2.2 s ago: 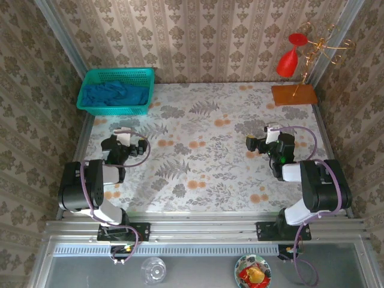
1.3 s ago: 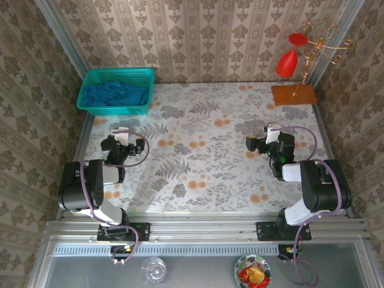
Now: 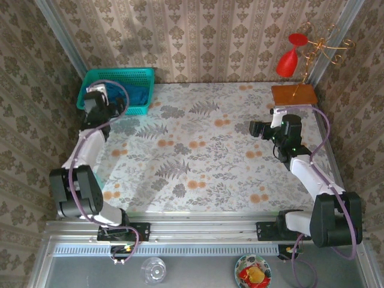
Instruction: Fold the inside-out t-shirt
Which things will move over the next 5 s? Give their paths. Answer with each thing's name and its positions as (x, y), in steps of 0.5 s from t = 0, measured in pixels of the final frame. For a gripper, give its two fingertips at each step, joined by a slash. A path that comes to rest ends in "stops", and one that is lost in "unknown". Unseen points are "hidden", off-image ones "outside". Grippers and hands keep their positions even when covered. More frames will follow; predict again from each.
blue t-shirt: (115, 95) (115, 95) (115, 95) (115, 95) (115, 90) (121, 74) (143, 84) (172, 116) (182, 132) (188, 143) (188, 143)
robot's left gripper: (97, 105)/(118, 101) (99, 97)/(117, 93) (105, 96)/(120, 91) (112, 95)/(118, 93) (110, 79)/(110, 78) (103, 36)/(103, 36) (136, 3)/(137, 3) (166, 18)/(167, 19) (191, 96)/(201, 99) (163, 134)/(174, 135) (146, 154)/(157, 152)
robot's right gripper: (253, 122)/(272, 121) (250, 123)/(269, 122) (250, 127)/(268, 127) (252, 129)/(271, 130) (252, 130)/(271, 130) (252, 127)/(271, 127) (253, 125)/(272, 123) (254, 123)/(273, 121) (247, 128)/(262, 131) (216, 133)/(228, 136) (201, 139)/(210, 141)

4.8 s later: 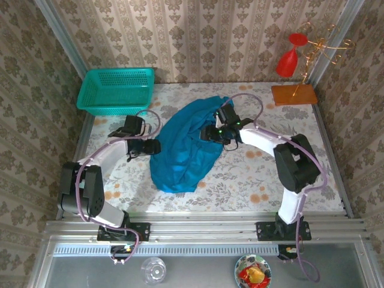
blue t-shirt: (188, 143) (188, 143) (186, 139) (173, 107) (185, 103) (177, 109) (195, 127) (191, 134) (190, 144) (192, 151) (188, 145)
robot's left gripper: (147, 150)/(158, 149) (149, 159)/(160, 157) (154, 142)/(154, 142) (113, 82)/(113, 82) (116, 76)/(116, 76) (155, 42)/(156, 42) (193, 109)/(202, 110) (168, 103)/(178, 105) (161, 117)/(172, 119) (177, 154)/(186, 156) (171, 150)/(179, 151)
robot's right gripper: (203, 137)/(214, 139) (203, 138)/(207, 139) (216, 104)/(217, 104) (251, 73)/(251, 73) (282, 61)/(282, 61) (258, 112)/(258, 112) (234, 142)/(234, 143) (198, 118)/(199, 118) (196, 141)/(202, 141) (207, 169)/(215, 169) (182, 151)/(182, 151)

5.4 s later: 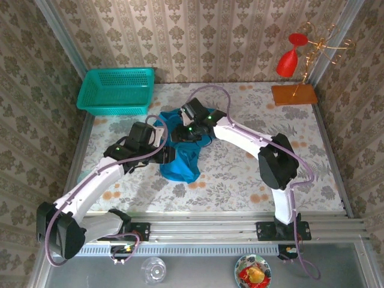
blue t-shirt: (184, 140) (185, 140) (186, 141) (186, 137) (181, 137) (177, 142) (176, 143) (175, 145) (175, 146) (177, 139) (191, 143)
robot's left gripper: (166, 153)/(174, 154) (168, 156)/(176, 156) (171, 156)/(179, 156) (174, 136)/(175, 136) (165, 127)/(165, 127) (157, 125)/(157, 125) (161, 120)/(161, 120) (166, 132)/(166, 132) (165, 134)/(165, 135) (175, 114)/(175, 114) (178, 101)/(178, 101)
robot's right gripper: (174, 139)/(180, 139) (187, 152)/(190, 152) (187, 139)/(188, 139) (216, 119)/(217, 119) (196, 149)/(206, 149) (201, 149)/(201, 149) (215, 133)/(221, 132) (179, 153)/(186, 149) (172, 145)/(172, 144) (223, 98)/(223, 98) (231, 114)/(231, 114)

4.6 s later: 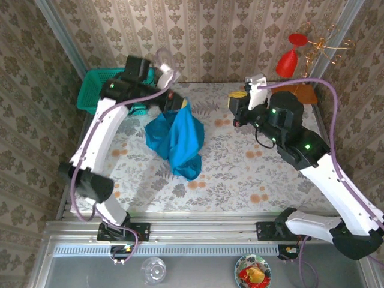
blue t-shirt: (178, 137) (194, 144) (198, 148) (197, 148) (197, 148) (197, 150) stops
robot's left gripper: (186, 104)/(186, 104) (170, 108)/(170, 109) (162, 147)/(162, 147) (162, 147)/(162, 147) (161, 145)/(161, 145) (155, 137)/(156, 137) (156, 138)/(157, 138) (156, 138)/(157, 138) (156, 138)/(157, 138) (155, 142)/(156, 142) (163, 139)/(175, 143)
robot's right gripper: (229, 96)/(229, 96) (229, 116)/(232, 115) (215, 158)/(220, 153) (194, 164)/(196, 157) (183, 156)/(183, 155) (187, 142)/(187, 141) (185, 156)/(188, 151) (182, 156)/(186, 150) (178, 159)/(184, 150) (188, 143)/(188, 142) (192, 134)/(193, 134)

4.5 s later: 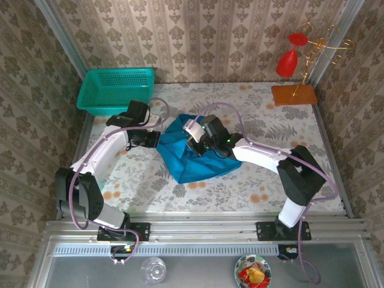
blue t-shirt: (197, 151) (199, 151) (202, 151) (203, 151) (201, 148) (198, 145) (198, 142) (196, 142) (206, 138) (210, 141) (200, 149)
robot's left gripper: (155, 142)/(156, 143) (163, 139)/(175, 143) (175, 144)/(191, 149) (185, 135)/(187, 136) (185, 137)/(185, 137) (186, 136)/(187, 136) (187, 137)/(187, 137) (192, 135)/(192, 136) (181, 130)/(182, 130) (179, 127)/(179, 127) (161, 129)/(162, 129)
robot's right gripper: (188, 142)/(189, 142) (193, 134)/(193, 134) (193, 130)/(193, 130) (202, 124)/(203, 124) (223, 128)/(228, 127) (205, 164)/(205, 164) (188, 144)/(192, 143) (174, 128)/(189, 127) (219, 123)/(236, 124) (205, 144)/(225, 142) (214, 147)/(217, 147)

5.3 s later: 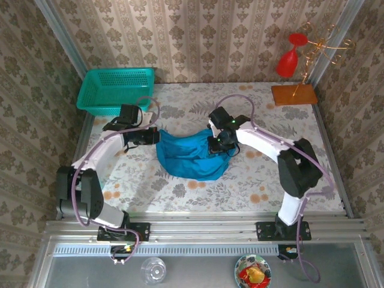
blue t-shirt: (196, 155) (197, 155) (199, 155) (194, 155) (188, 156) (182, 162) (179, 163) (178, 164) (184, 164) (190, 164) (197, 162)
robot's left gripper: (159, 138)/(159, 138) (154, 144)/(154, 144) (158, 132)/(168, 133) (191, 143)/(195, 146) (164, 129)/(164, 129) (139, 146)/(139, 145) (139, 140)/(146, 137) (153, 144)/(163, 143) (174, 162)/(176, 162) (186, 148)/(196, 148) (192, 158)/(193, 158)
robot's right gripper: (212, 151)/(214, 151) (209, 153)/(211, 152) (209, 154)/(210, 153) (203, 157)/(204, 155) (204, 155)/(204, 153) (224, 144)/(233, 138) (207, 146)/(217, 146) (187, 165)/(195, 163) (219, 157)/(220, 157) (221, 157)/(222, 157) (223, 151)/(223, 151)

